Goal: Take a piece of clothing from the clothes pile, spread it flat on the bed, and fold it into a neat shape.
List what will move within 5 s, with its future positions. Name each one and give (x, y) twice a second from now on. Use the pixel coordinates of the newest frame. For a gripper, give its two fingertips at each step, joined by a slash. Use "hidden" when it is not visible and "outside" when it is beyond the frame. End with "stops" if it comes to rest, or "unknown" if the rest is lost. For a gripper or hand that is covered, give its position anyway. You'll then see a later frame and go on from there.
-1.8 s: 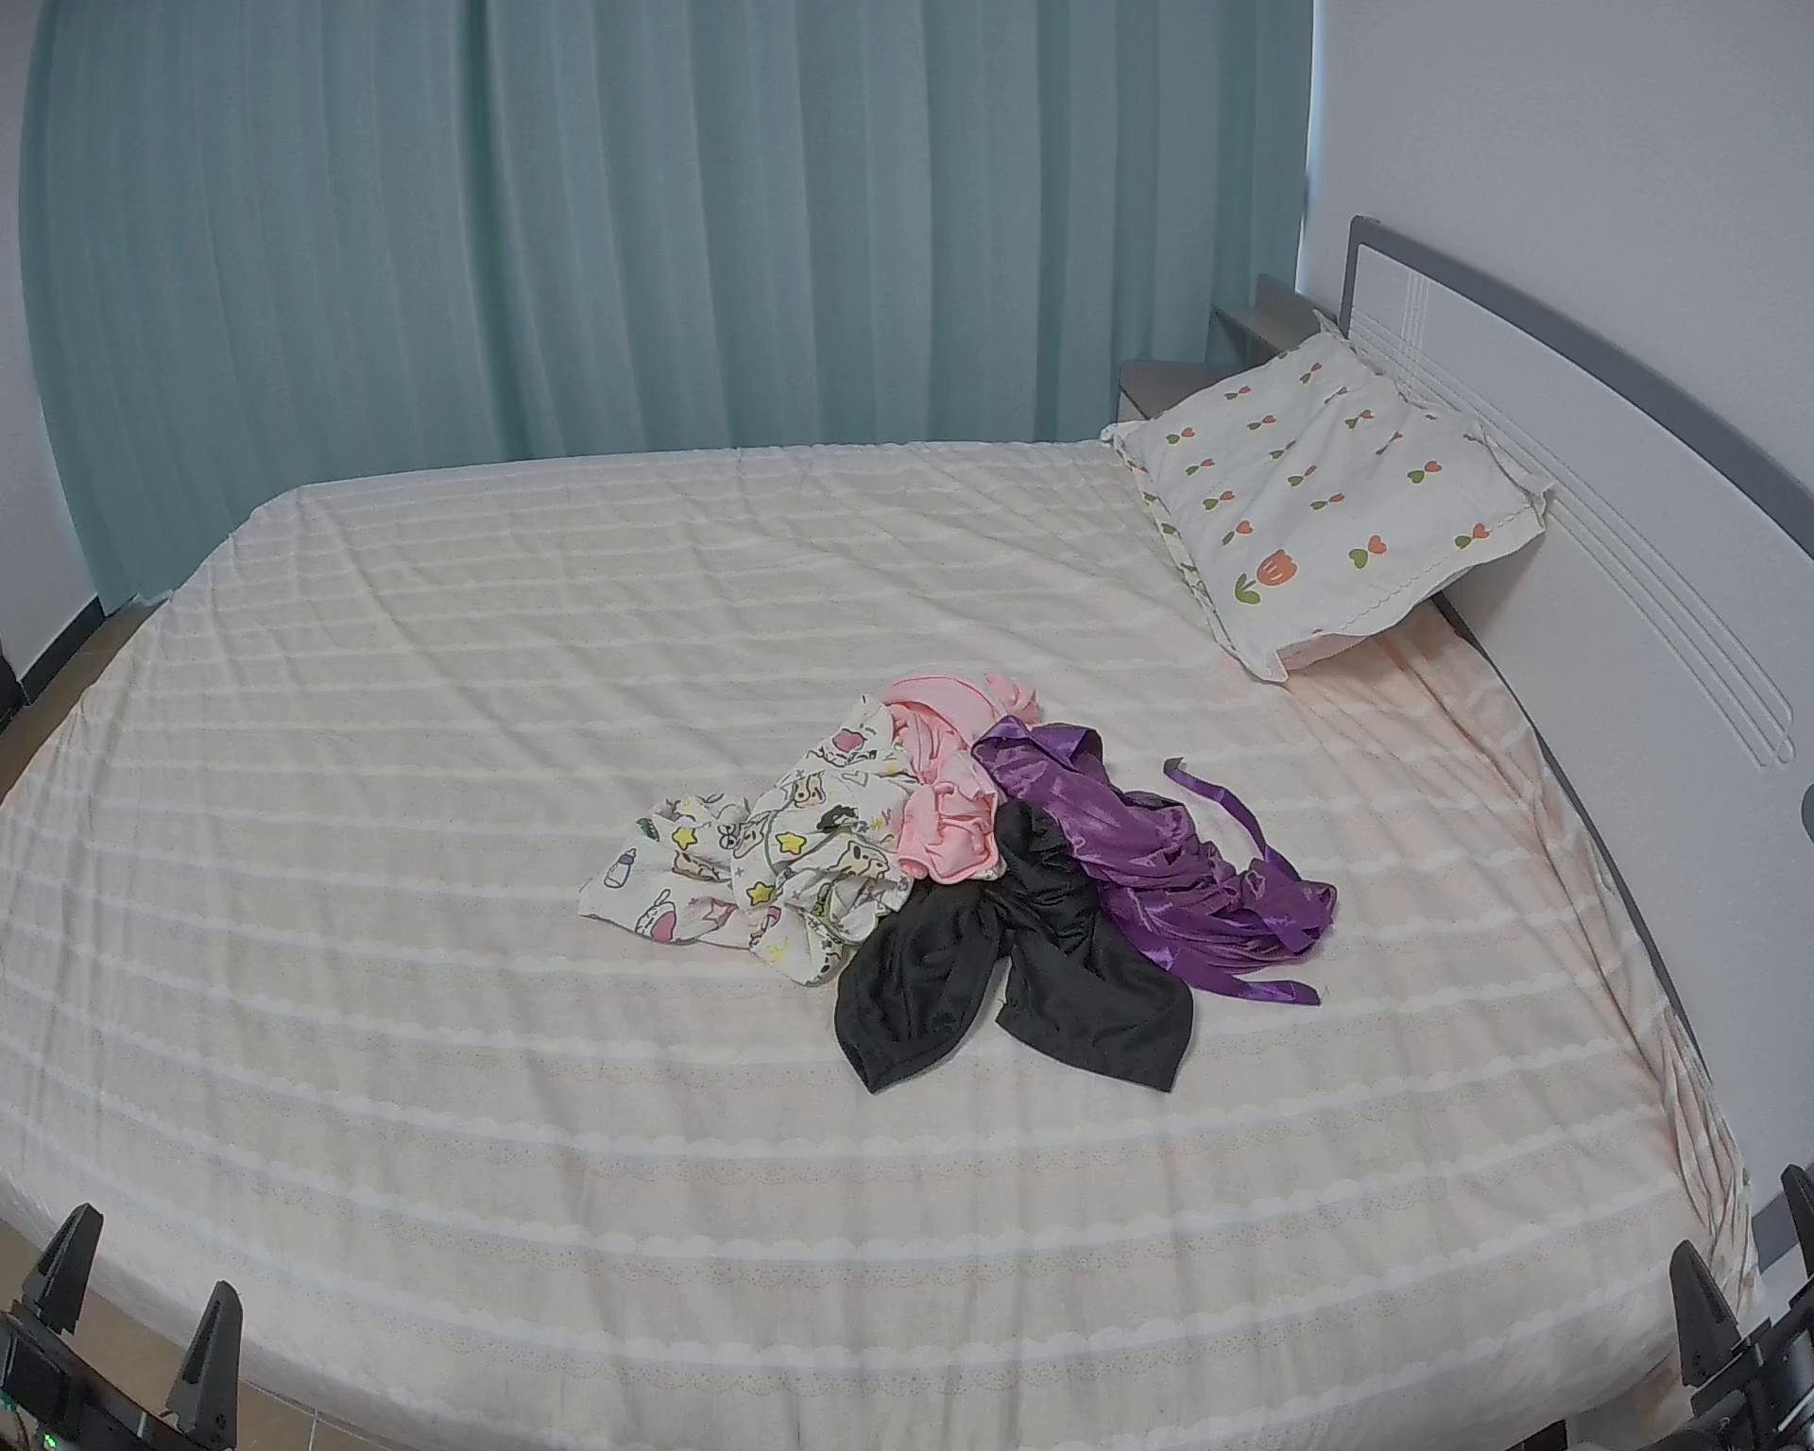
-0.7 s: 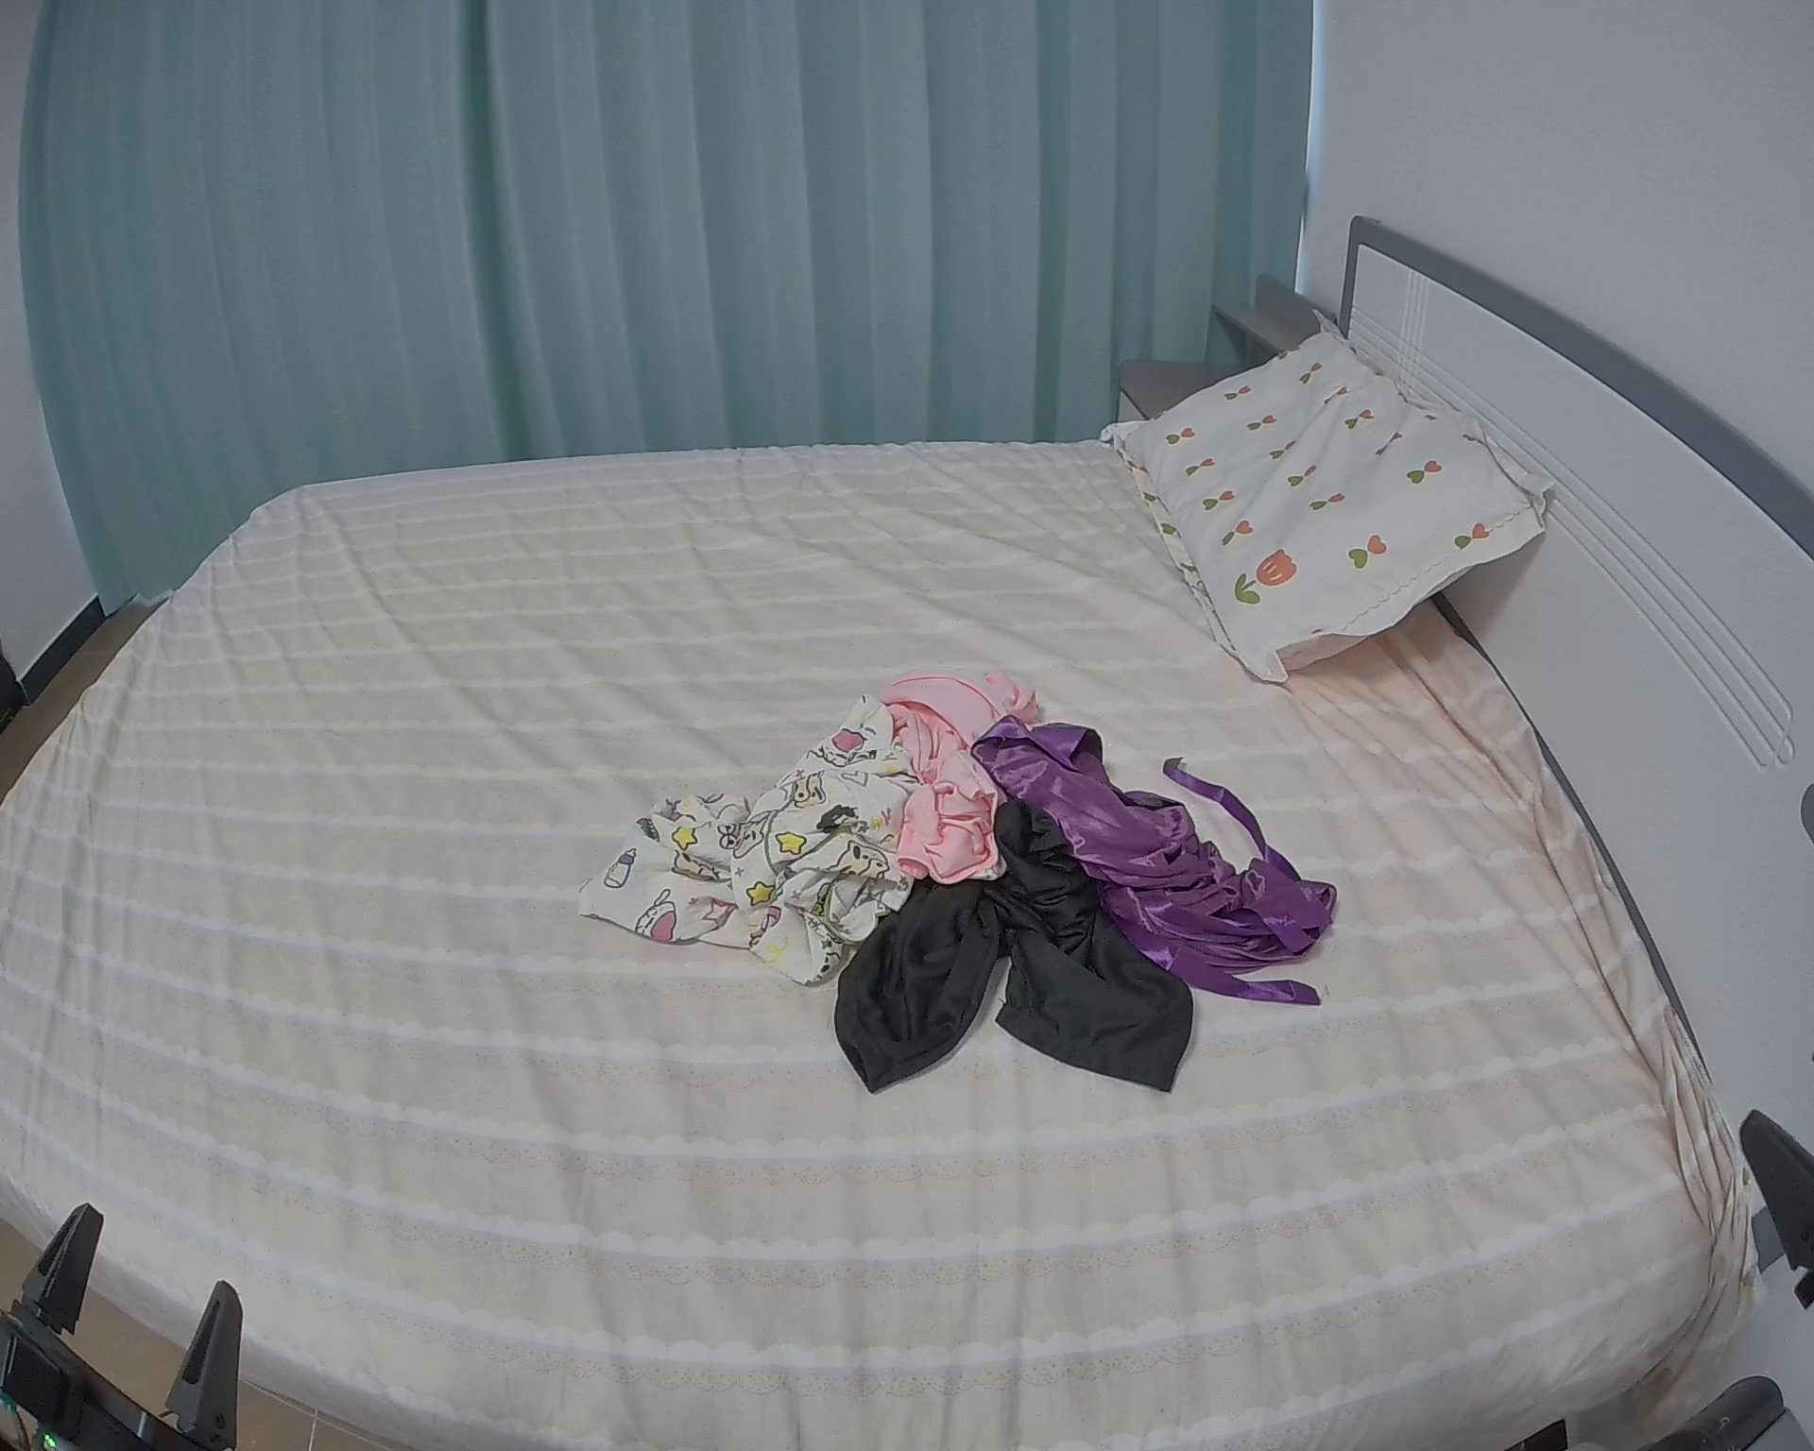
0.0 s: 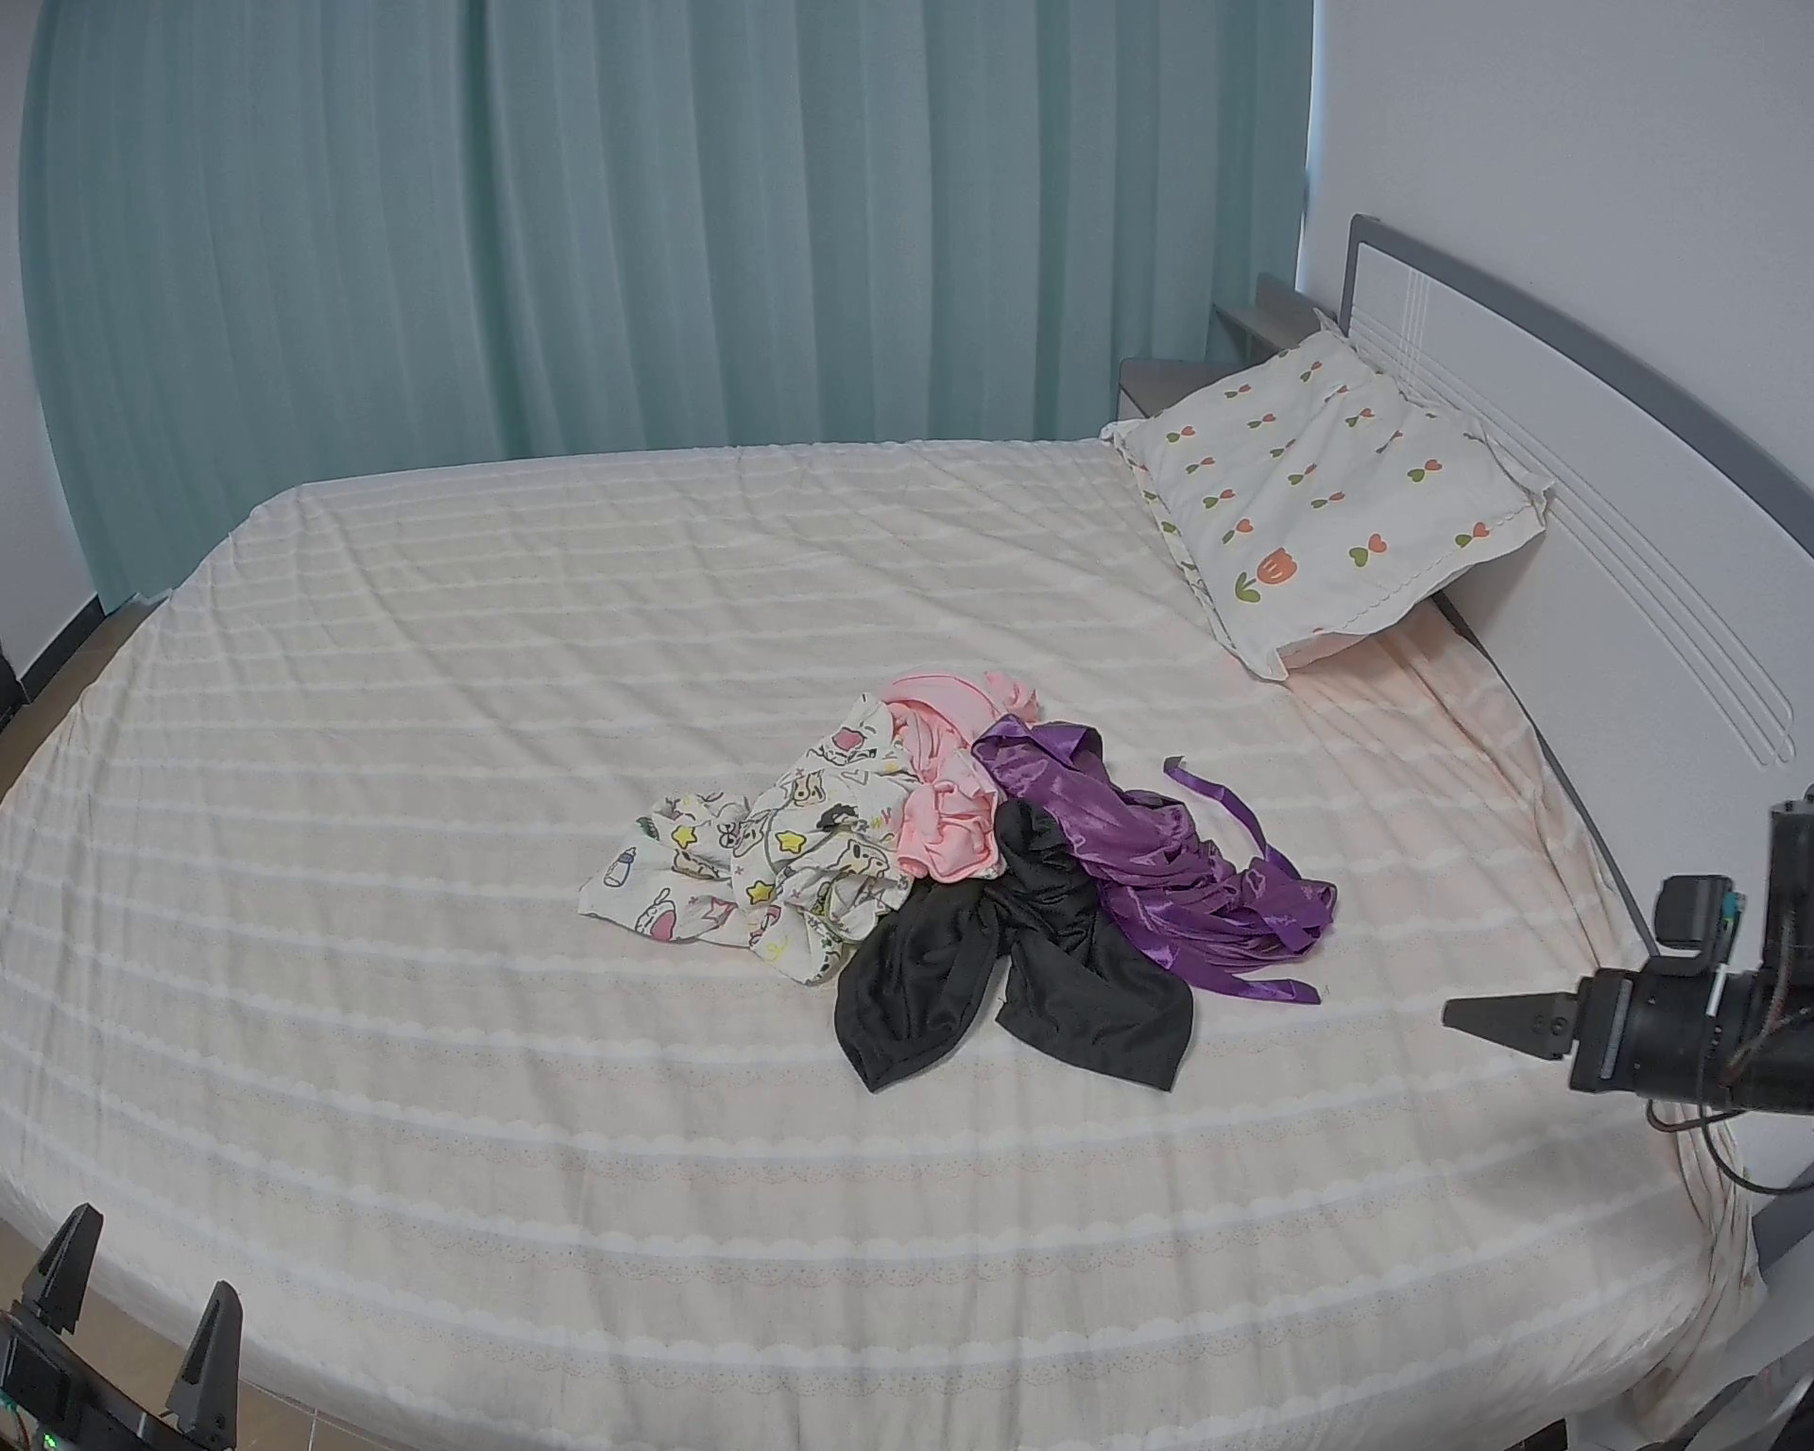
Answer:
robot's left gripper: (93, 1210)/(223, 1284) (93, 1210)/(223, 1284) (93, 1210)/(223, 1284) (93, 1210)/(223, 1284) (93, 1210)/(223, 1284) (93, 1210)/(223, 1284) (95, 1209)/(228, 1288) (49, 1139)/(161, 1214) (240, 1072)/(360, 1117) (517, 1099)/(654, 1074) (731, 1079)/(865, 1035)
robot's right gripper: (1452, 1004)/(1536, 1011) (1264, 978)/(1362, 1011) (1141, 1000)/(1245, 1033) (1088, 1003)/(1190, 1033) (1026, 993)/(1129, 1022) (1110, 1033)/(1116, 1037) (1163, 1063)/(1168, 1068) (1177, 1072)/(1182, 1077) (1180, 1075)/(1185, 1081) stops

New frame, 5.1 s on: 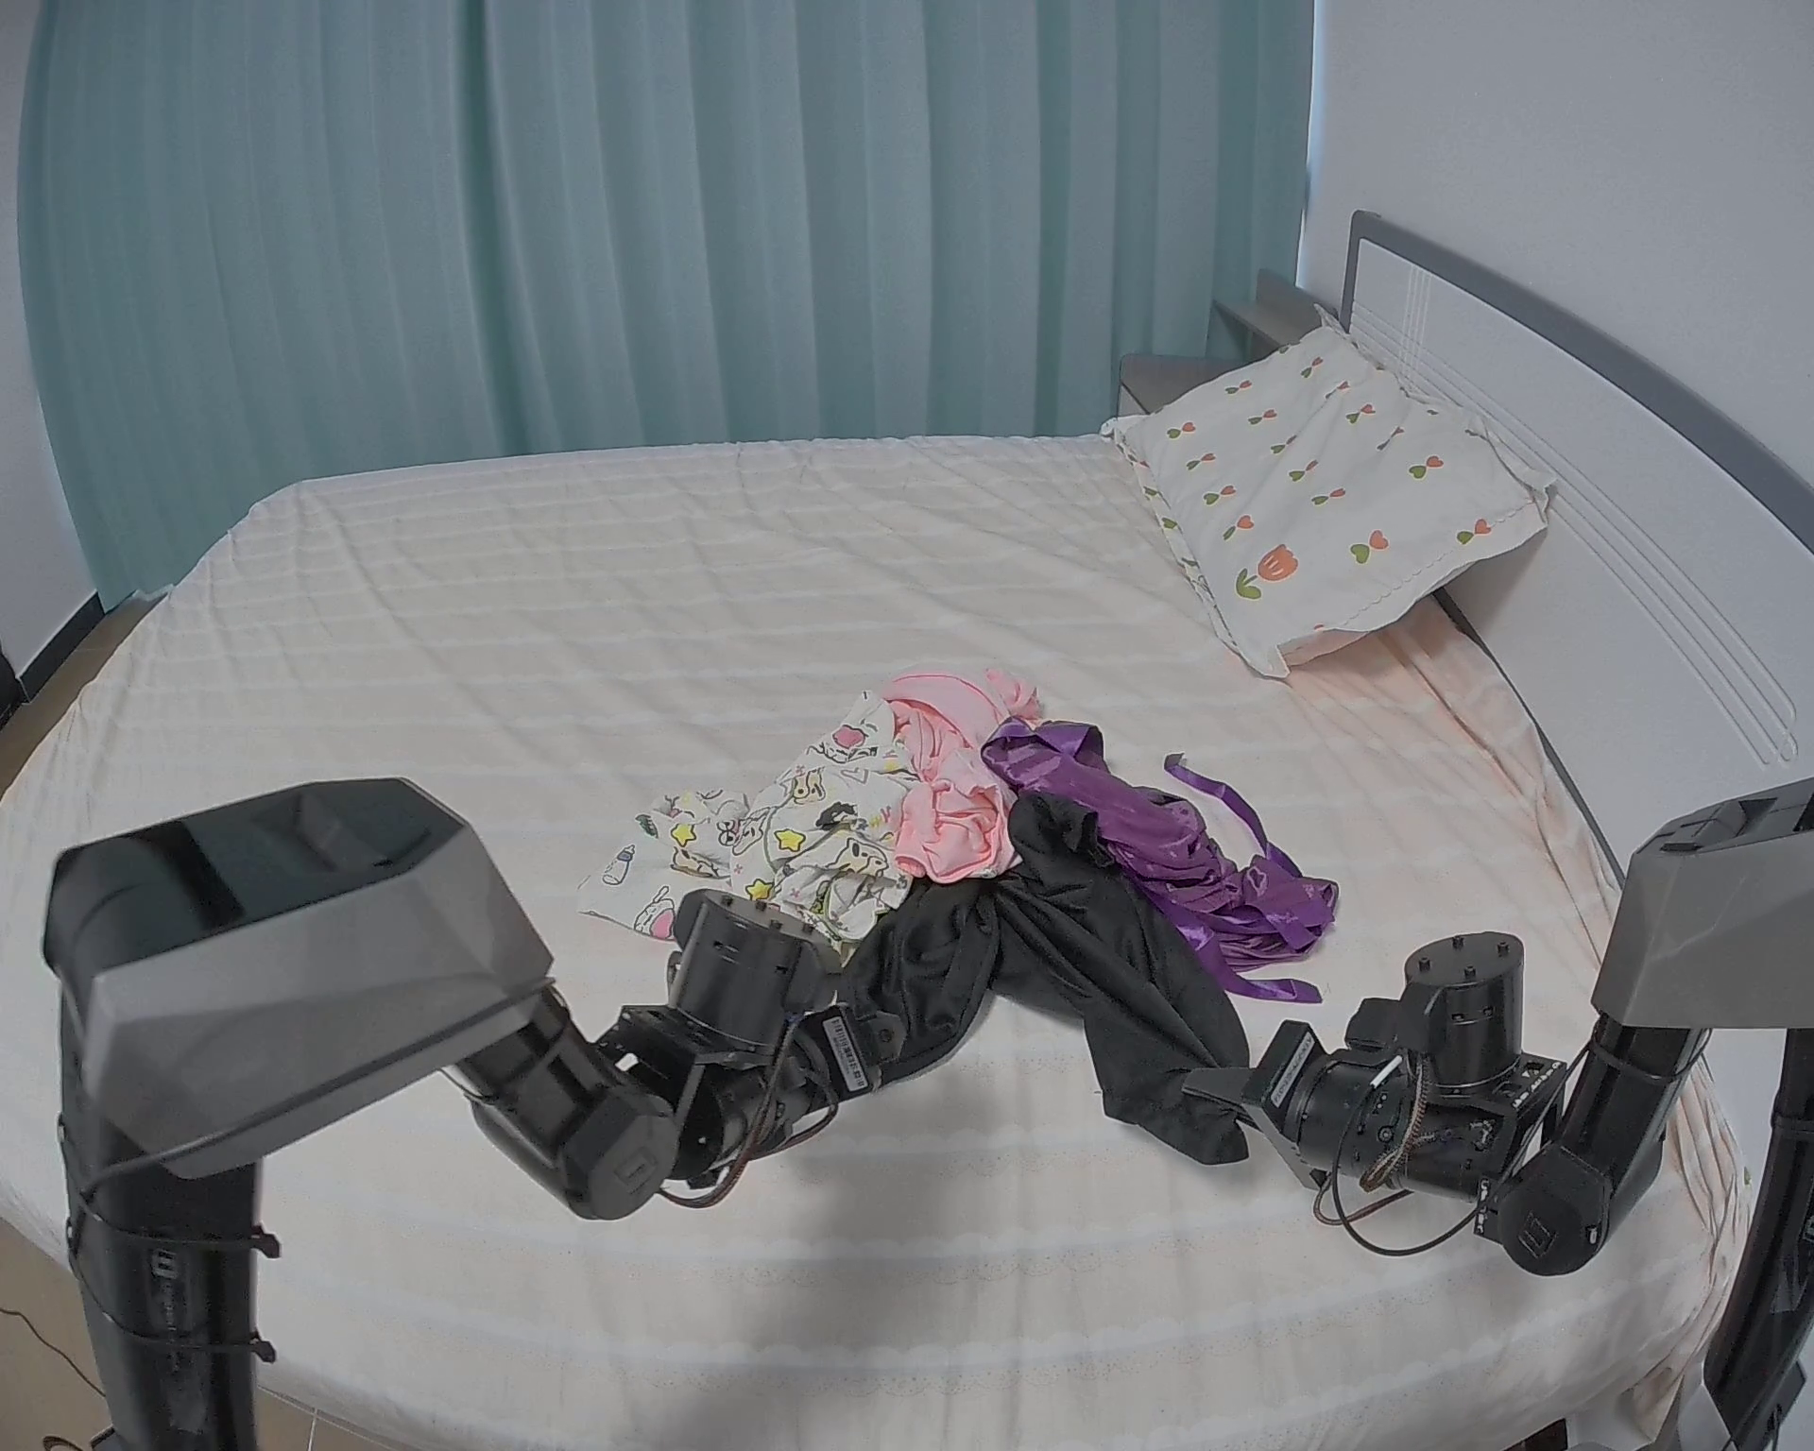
black T-shirt: (1043, 966) (1042, 965) (1041, 964) (1037, 941) (986, 938) (972, 1040) (980, 1058) (986, 1041) (996, 1032) (1009, 1036) (1027, 1047)
robot's left gripper: (757, 1072)/(887, 1026) (824, 1046)/(942, 1000) (870, 1050)/(888, 1042) (825, 967)/(833, 963) (717, 757)/(725, 750) (673, 904)/(681, 898) (728, 1024)/(736, 1018) (727, 1048)/(735, 1042) (722, 1047)/(730, 1042) (705, 1023)/(713, 1017) (697, 1017)/(705, 1010)
robot's right gripper: (1192, 1078)/(1196, 1083) (1190, 1081)/(1195, 1087) (1187, 1078)/(1191, 1083) (1193, 999)/(1196, 1005) (1319, 655)/(1320, 663) (1225, 900)/(1227, 905) (1172, 1009)/(1176, 1012) (1185, 1009)/(1189, 1013) (1187, 1003)/(1191, 1006) (1203, 978)/(1206, 982) (1188, 979)/(1191, 983)

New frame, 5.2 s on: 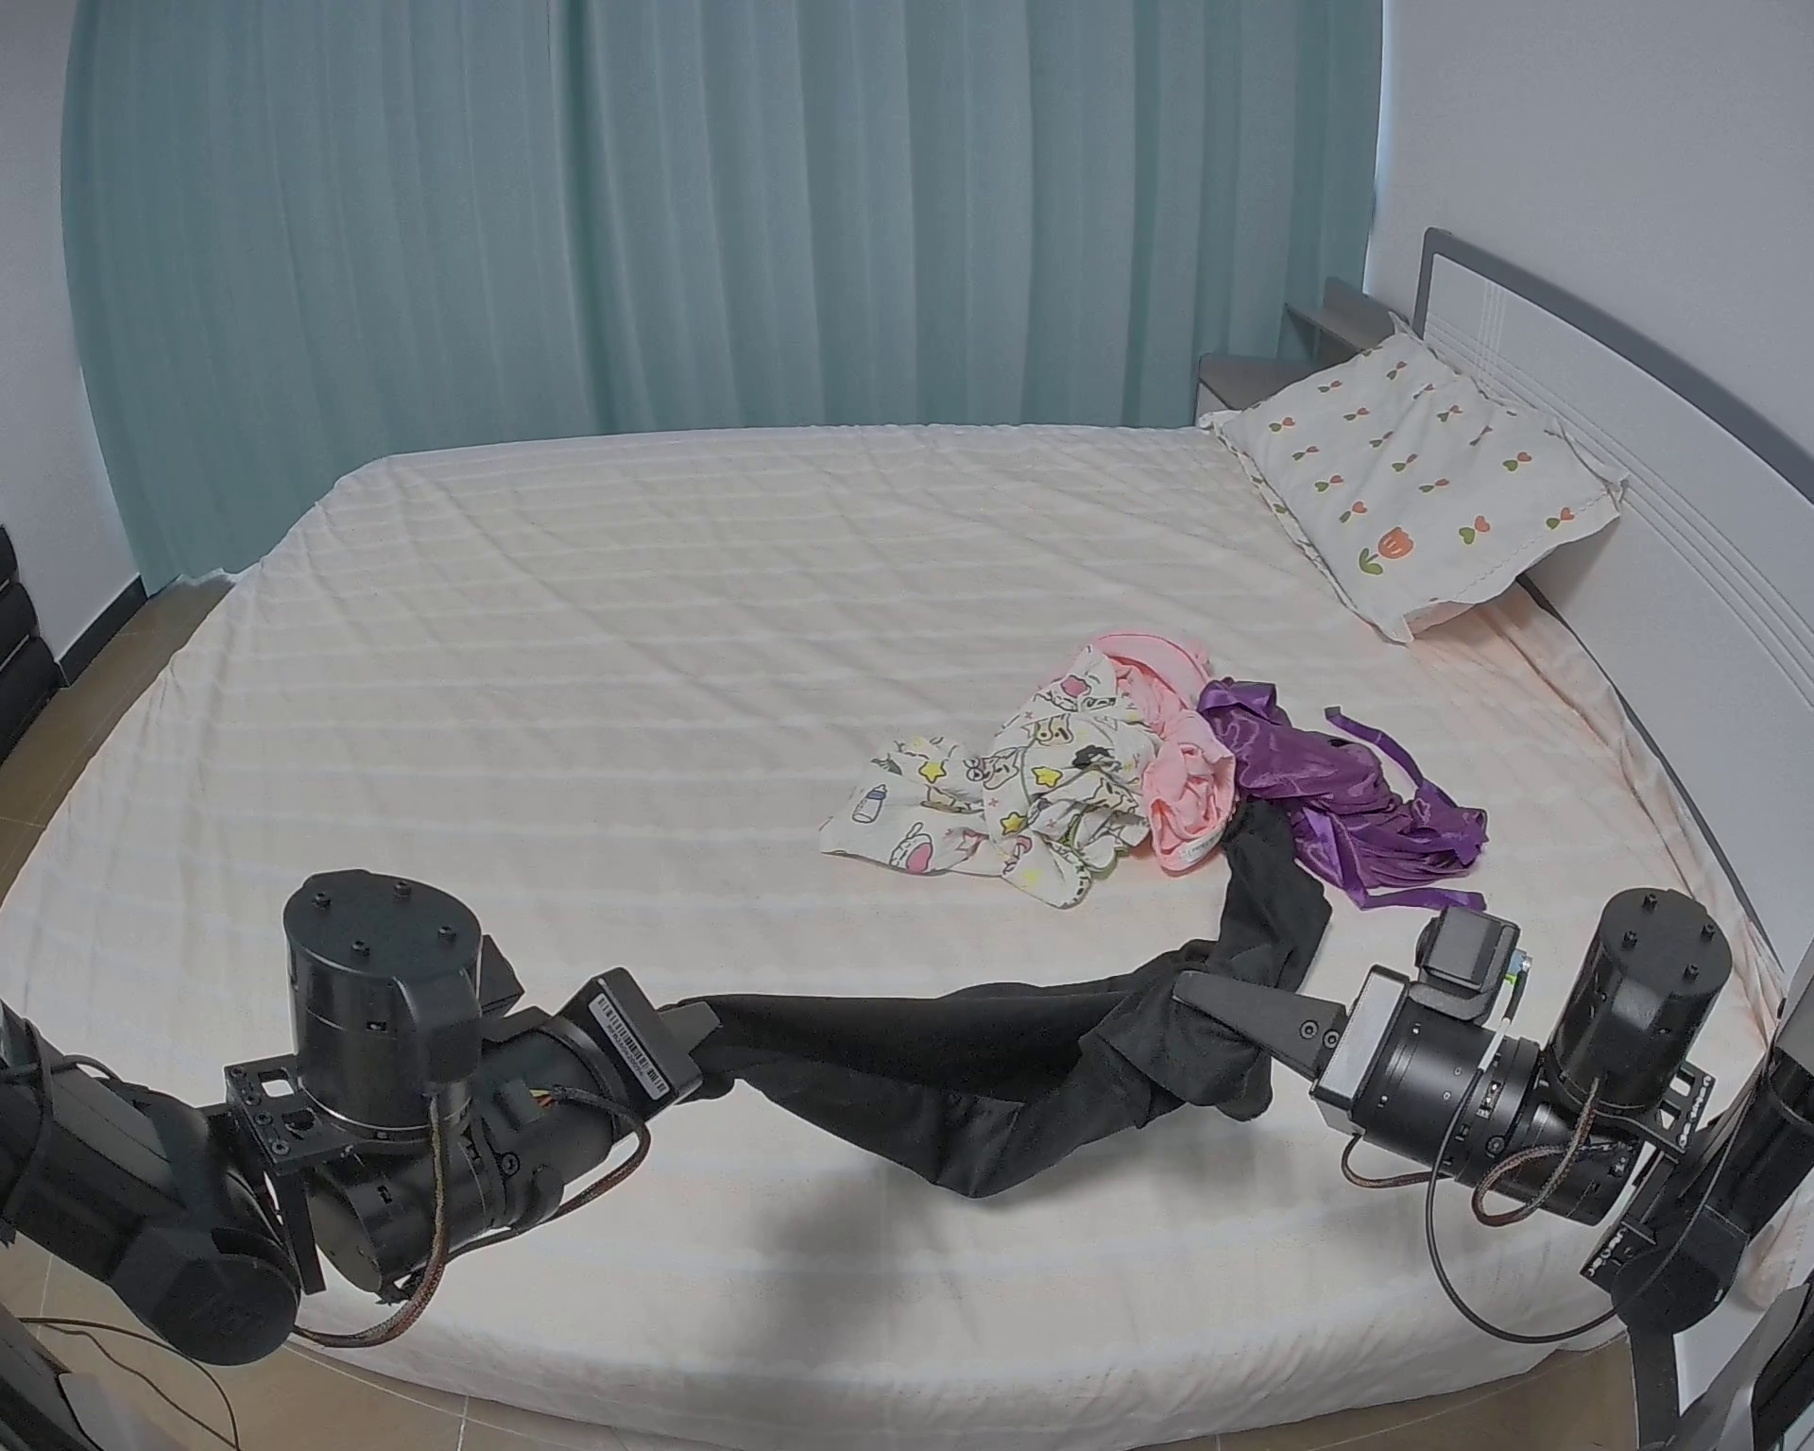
black T-shirt: (1035, 1051) (1047, 1066) (1058, 1078) (1066, 1088) (1074, 1102) (1086, 1084) (1116, 1015) (1157, 913) (1168, 840) (1068, 889) (1019, 941)
robot's left gripper: (699, 1023)/(707, 1017) (697, 1033)/(704, 1027) (697, 1036)/(705, 1029) (703, 1047)/(711, 1040) (701, 1052)/(709, 1047) (715, 1074)/(723, 1068) (685, 1018)/(693, 1011) (541, 770)/(546, 758) (525, 617)/(531, 604) (604, 687)/(611, 677) (624, 709)/(630, 701)
robot's right gripper: (1187, 981)/(1190, 985) (1185, 989)/(1187, 992) (1183, 991)/(1186, 994) (1180, 995)/(1183, 999) (1192, 1009)/(1195, 1012) (1208, 1077)/(1211, 1079) (1381, 999)/(1378, 999) (1676, 521)/(1666, 530) (1586, 97)/(1584, 109) (1372, 358)/(1375, 367) (1336, 403)/(1339, 411)

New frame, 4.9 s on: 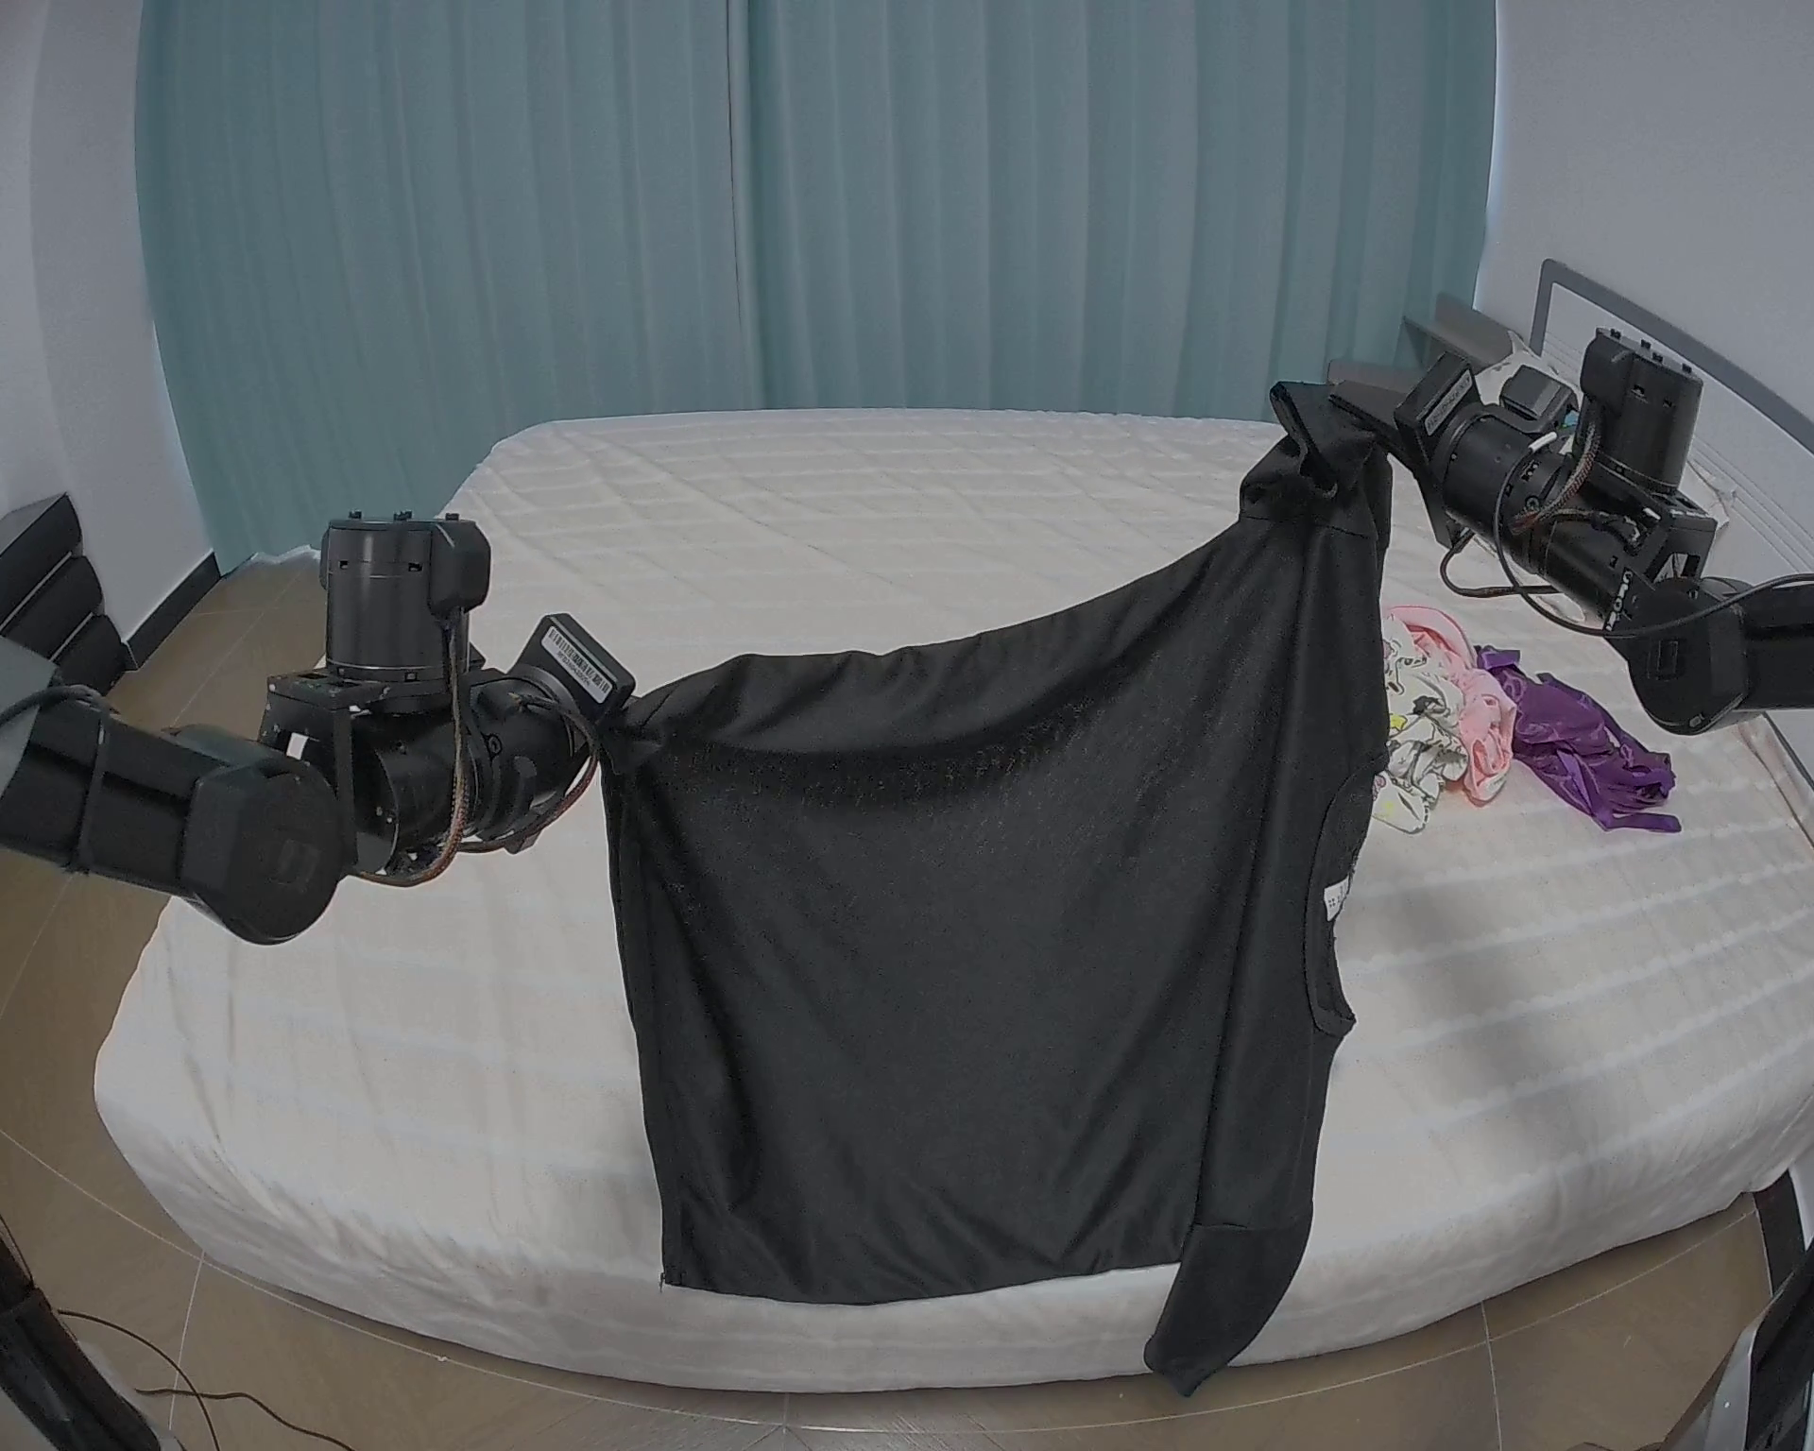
black T-shirt: (1020, 930) (1015, 989) (1009, 1097) (1009, 1102) (1009, 1093) (1009, 1048) (1009, 1011) stops
robot's left gripper: (620, 713)/(625, 705) (659, 754)/(664, 747) (648, 864)/(724, 773) (607, 893)/(685, 799) (588, 1039)/(674, 939) (598, 1152)/(690, 1057) (619, 1172)/(725, 1100) (639, 1185)/(734, 1142) (644, 1189)/(651, 1186) (620, 1179)/(626, 1176) (613, 1183)/(619, 1179)
robot's right gripper: (1342, 394)/(1345, 402) (1298, 503)/(1302, 510) (1221, 593)/(1287, 668) (1236, 732)/(1314, 801) (1277, 919)/(1356, 986) (1298, 1019)/(1368, 1089) (1291, 1011)/(1359, 1079) (1286, 1018)/(1354, 1085) (1260, 1070)/(1338, 1124) (1251, 1088)/(1308, 1123) (1348, 1072)/(1352, 1075)

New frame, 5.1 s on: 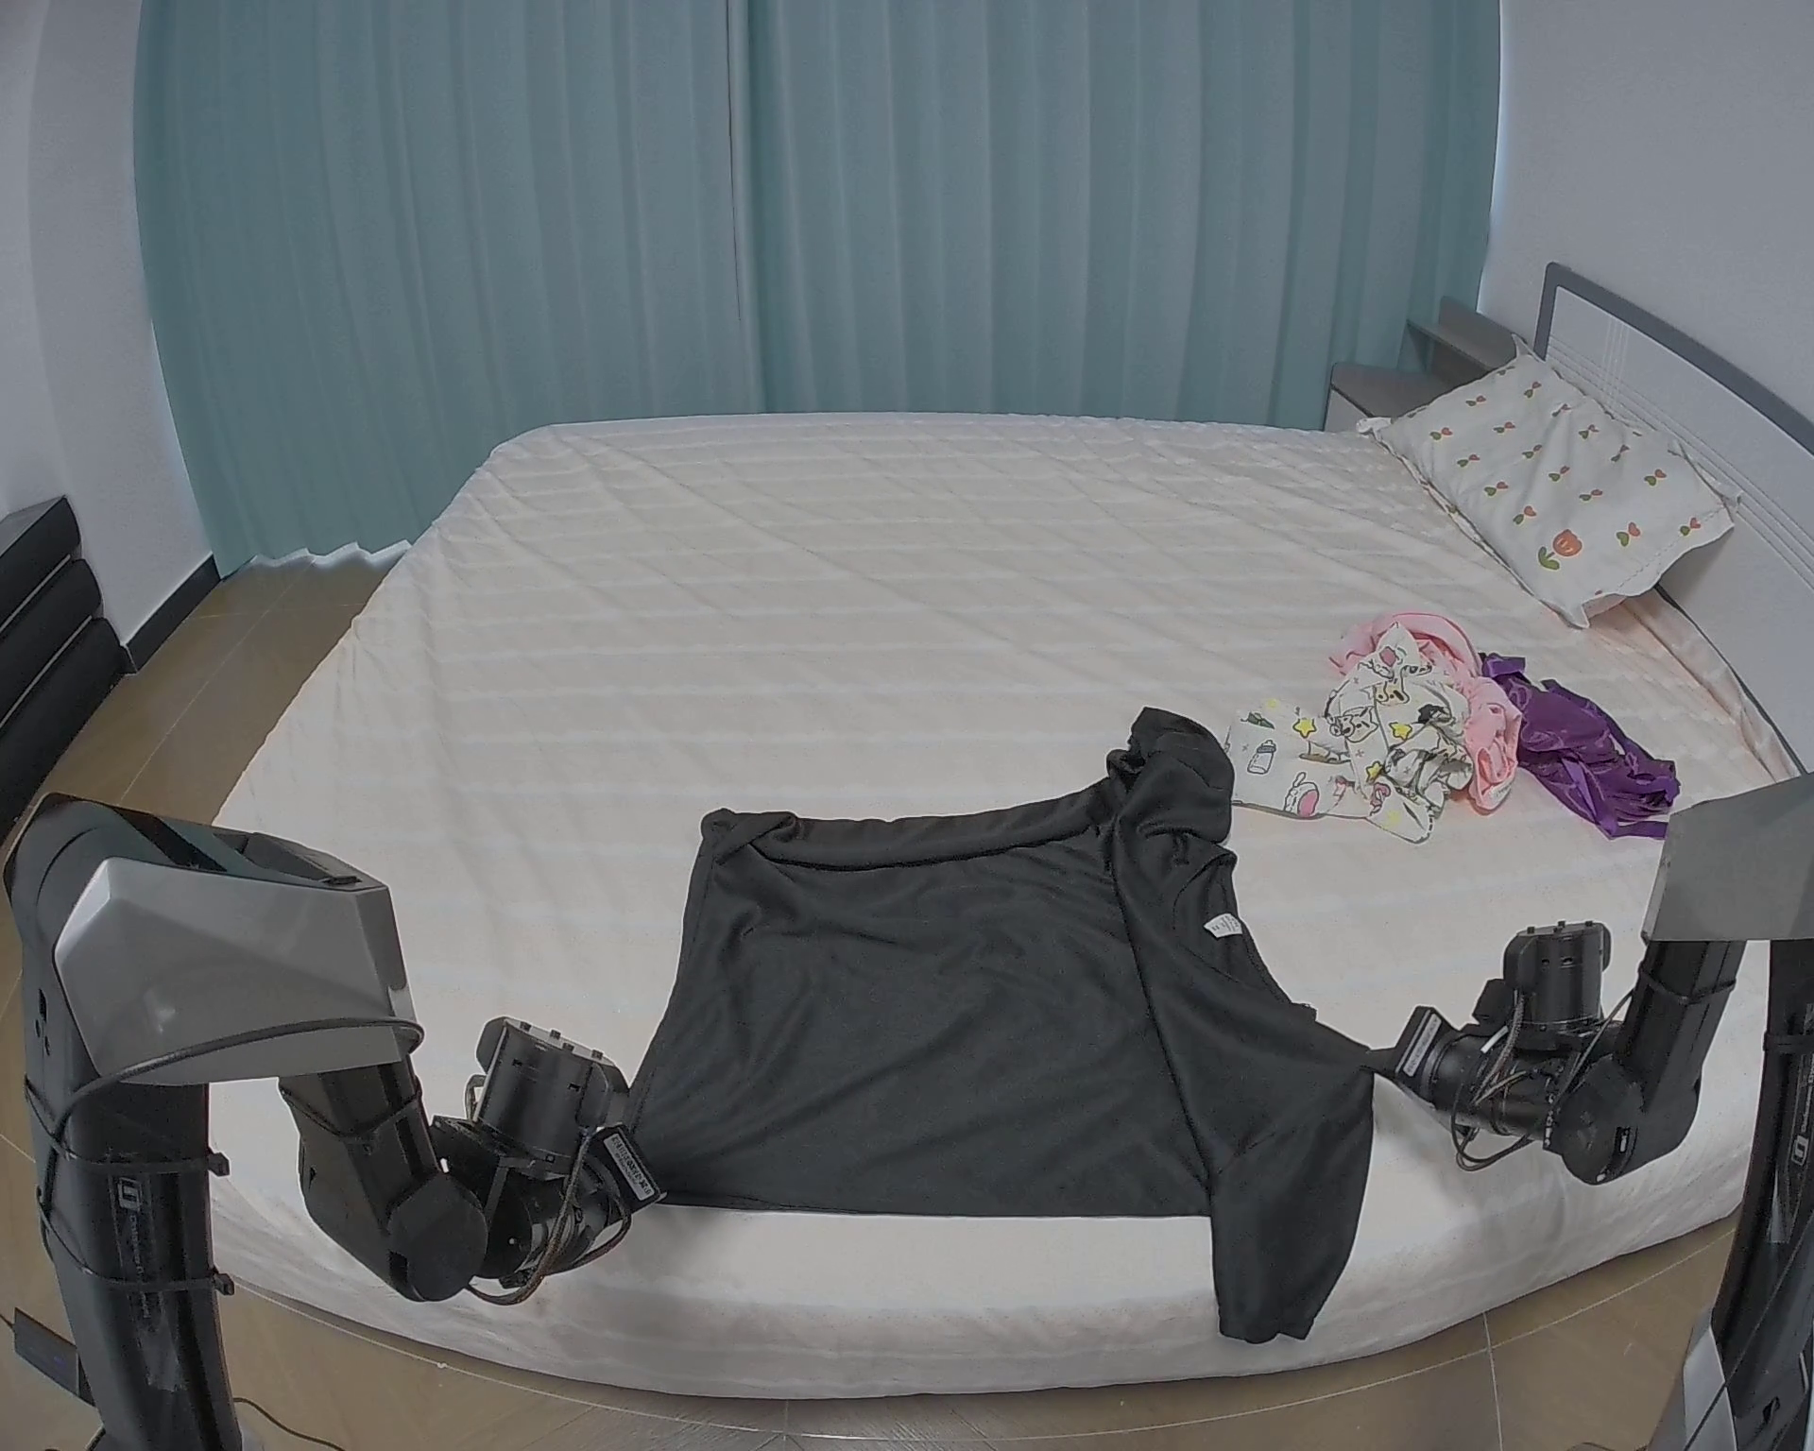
black T-shirt: (1020, 1009) (1037, 1000) (1035, 1002) (1035, 1003) (1035, 1004) (1033, 1014) (1029, 1036) (1023, 1051) (1020, 1053) (1019, 1074) (1024, 1147)
robot's left gripper: (610, 1184)/(616, 1180) (603, 1190)/(609, 1186) (598, 1194)/(605, 1191) (599, 1195)/(605, 1192) (599, 1196)/(605, 1193) (597, 1199)/(604, 1195) (572, 1260)/(580, 1258) (559, 1299)/(583, 1298) (511, 1263)/(642, 1245) (540, 1193)/(654, 1137) (542, 1175)/(649, 1109)
robot's right gripper: (1369, 1058)/(1372, 1061) (1445, 986)/(1449, 989) (1420, 972)/(1463, 1018) (1355, 1135)/(1432, 1158) (1302, 1220)/(1387, 1224) (1366, 1253)/(1372, 1253) (1420, 1302)/(1425, 1300) (1412, 1306)/(1446, 1294) (1404, 1223)/(1505, 1197) (1431, 1049)/(1519, 1076) (1383, 987)/(1451, 1040)

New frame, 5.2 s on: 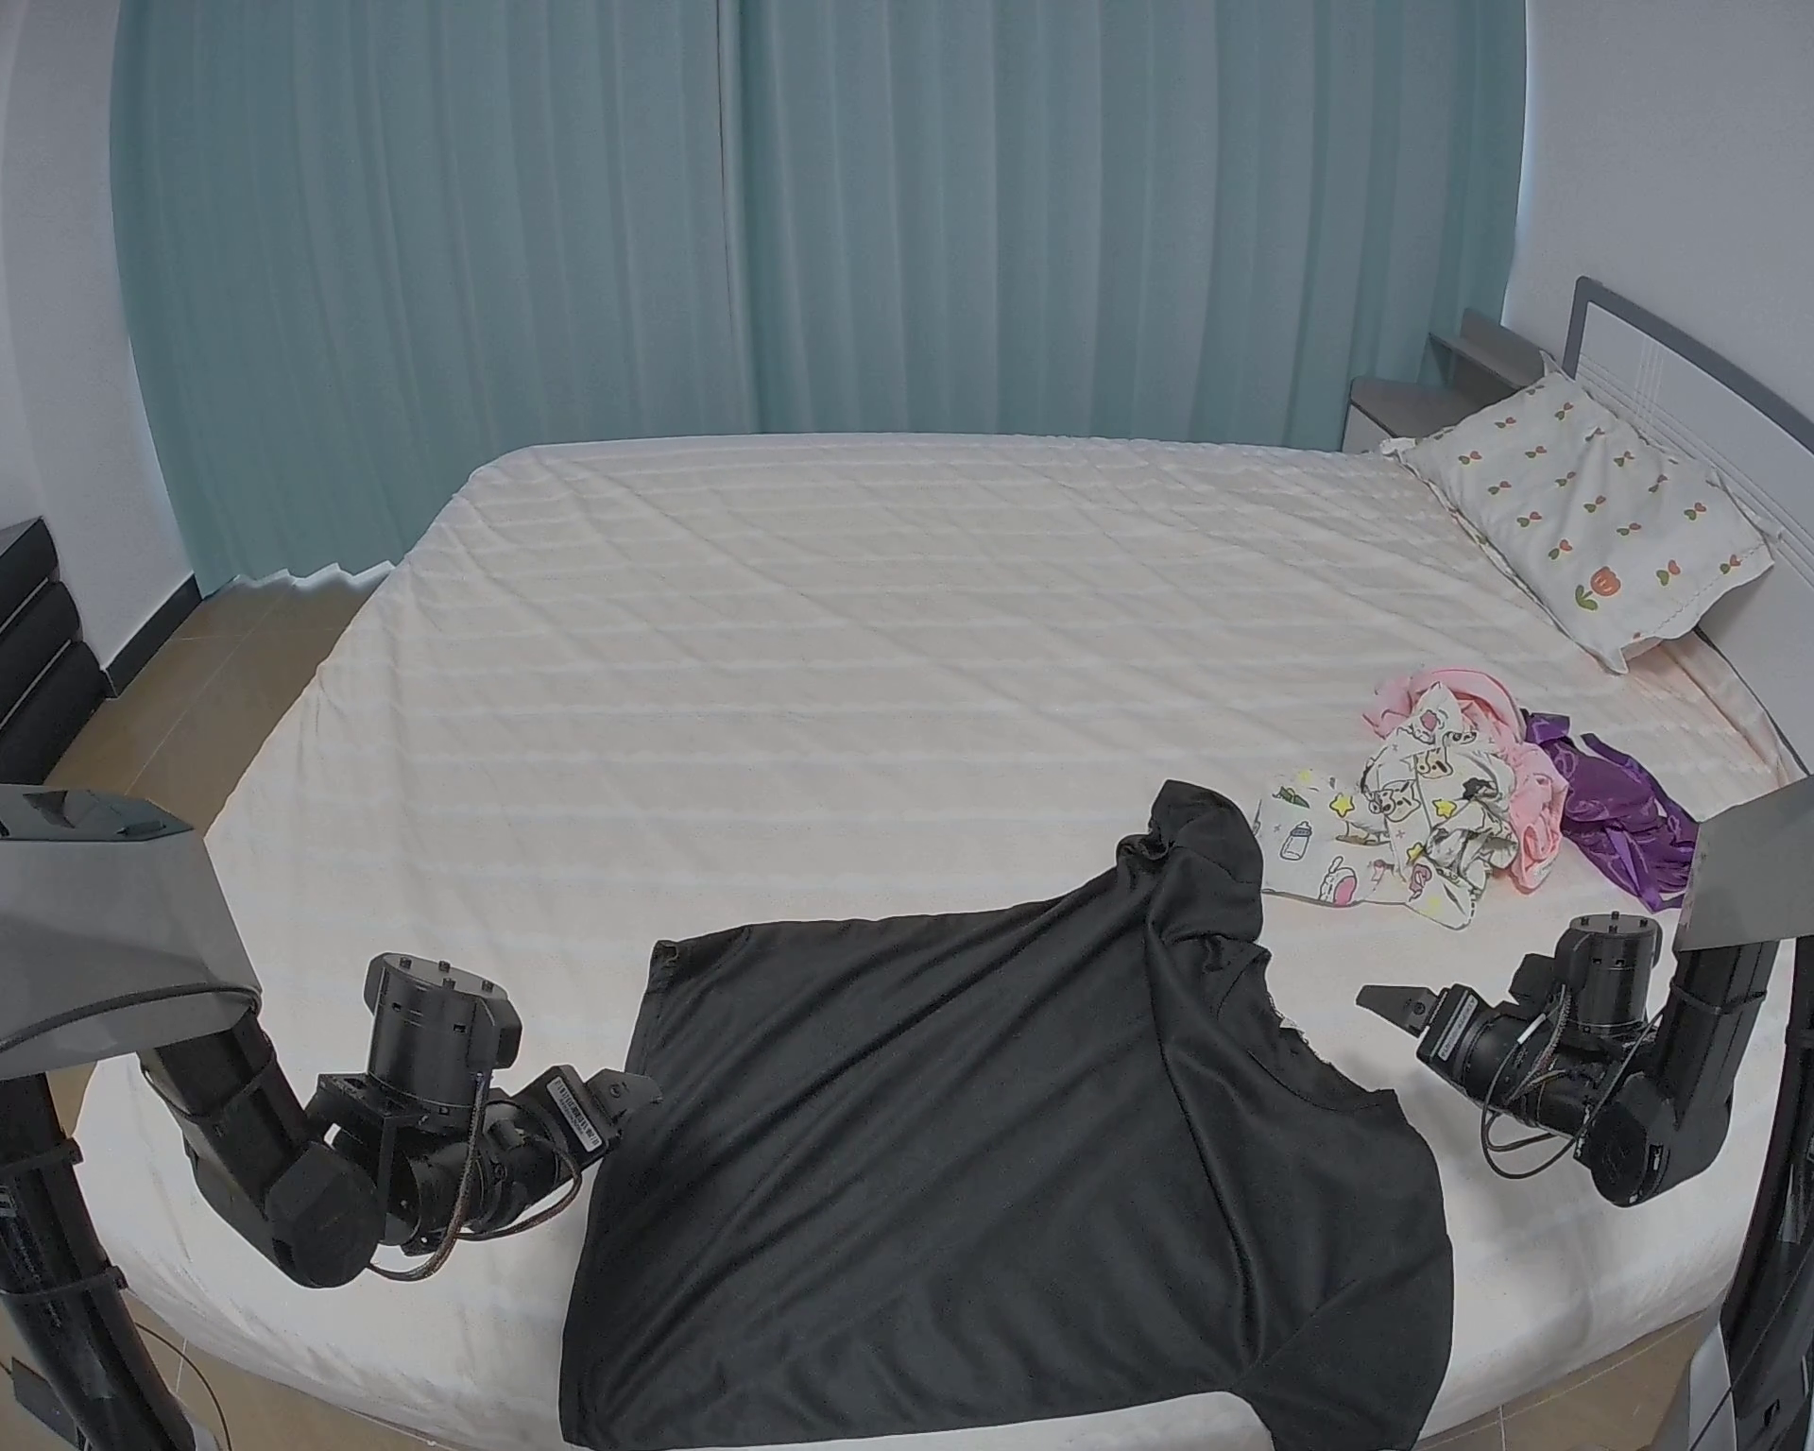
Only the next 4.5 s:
black T-shirt: (1026, 1176) (1026, 1182) (969, 1185) (962, 1191) (954, 1198) (939, 1191) (922, 1181) (905, 1174) stops
robot's left gripper: (547, 1166)/(650, 1093) (555, 1175)/(658, 1103) (561, 1165)/(661, 1090) (555, 1069)/(643, 982) (567, 981)/(657, 911) (588, 956)/(605, 946) (524, 914)/(529, 909) (485, 906)/(490, 901) (460, 894)/(465, 889) (459, 898)/(464, 893)
robot's right gripper: (1366, 992)/(1432, 1047) (1358, 1007)/(1424, 1061) (1356, 1010)/(1423, 1064) (1349, 1012)/(1414, 1069) (1347, 1009)/(1413, 1066) (1347, 1008)/(1413, 1065) (1314, 983)/(1382, 1037) (1221, 942)/(1298, 995) (1183, 992)/(1265, 1035) (1226, 1040)/(1232, 1044)

